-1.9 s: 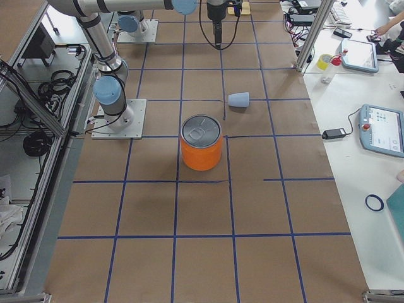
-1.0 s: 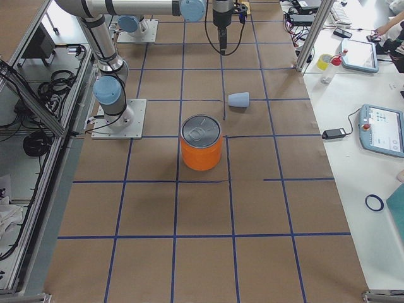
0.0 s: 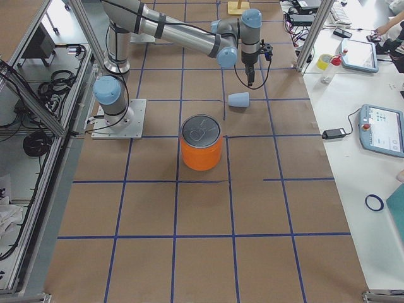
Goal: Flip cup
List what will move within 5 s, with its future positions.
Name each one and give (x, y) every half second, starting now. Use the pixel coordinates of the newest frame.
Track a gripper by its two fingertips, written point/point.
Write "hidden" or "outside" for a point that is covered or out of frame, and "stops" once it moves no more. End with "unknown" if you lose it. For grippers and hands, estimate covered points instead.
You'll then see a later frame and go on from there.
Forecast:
pale blue cup: (239, 100) (239, 100) (239, 100) (239, 100) (239, 100) (239, 100) (240, 98) (235, 81) (227, 57) stops
robot's right gripper: (247, 73)/(250, 85) (248, 84)/(250, 96) (245, 89)/(245, 101) (244, 92)/(244, 103) (244, 93)/(244, 105) (243, 96)/(244, 107) (244, 97)/(245, 107) (245, 79)/(247, 89) (232, 54)/(237, 62) (222, 51)/(232, 56) (218, 53)/(230, 54)

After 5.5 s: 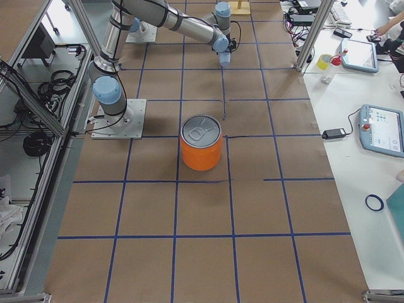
robot's left gripper: outside outside outside outside outside outside (223, 1)/(226, 8) (229, 22)/(232, 26) (228, 37)/(230, 41) (226, 44)/(229, 47) (225, 49)/(227, 52)
robot's right gripper: (218, 54)/(230, 53) (218, 56)/(230, 55) (218, 57)/(230, 56) (220, 53)/(234, 52) (223, 44)/(238, 45) (228, 37)/(242, 41) (227, 35)/(237, 45) (224, 37)/(228, 49) (211, 33)/(214, 46) (213, 31)/(216, 44) (216, 33)/(221, 46)

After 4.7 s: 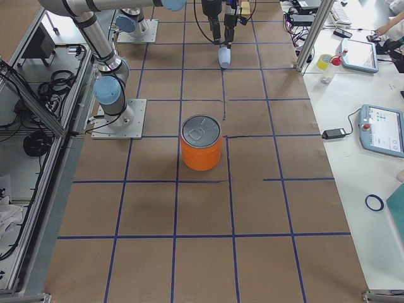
pale blue cup: (224, 57) (224, 57) (225, 57) (226, 55) (228, 49) (236, 34) (242, 26) (245, 21) (242, 22) (242, 26) (241, 27)
robot's left gripper: (226, 46)/(229, 49) (224, 50)/(227, 53) (225, 52)/(228, 55) (229, 52)/(230, 52) (232, 48)/(233, 48) (238, 35)/(239, 36) (246, 22)/(246, 22) (246, 19)/(246, 20) (244, 23)/(244, 23) (244, 26)/(244, 26) (244, 26)/(244, 27)
robot's right gripper: (214, 32)/(217, 44) (218, 36)/(223, 49) (224, 39)/(229, 51) (226, 40)/(231, 52) (225, 41)/(230, 54) (225, 42)/(230, 55) stops

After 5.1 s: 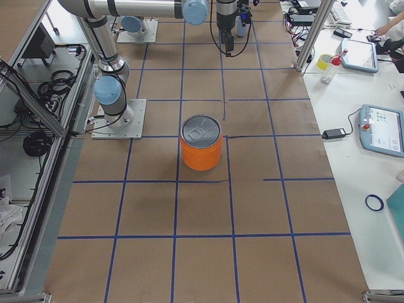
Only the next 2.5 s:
robot's left gripper: (244, 26)/(244, 27) (242, 21)/(243, 26) (237, 3)/(239, 11) outside outside outside

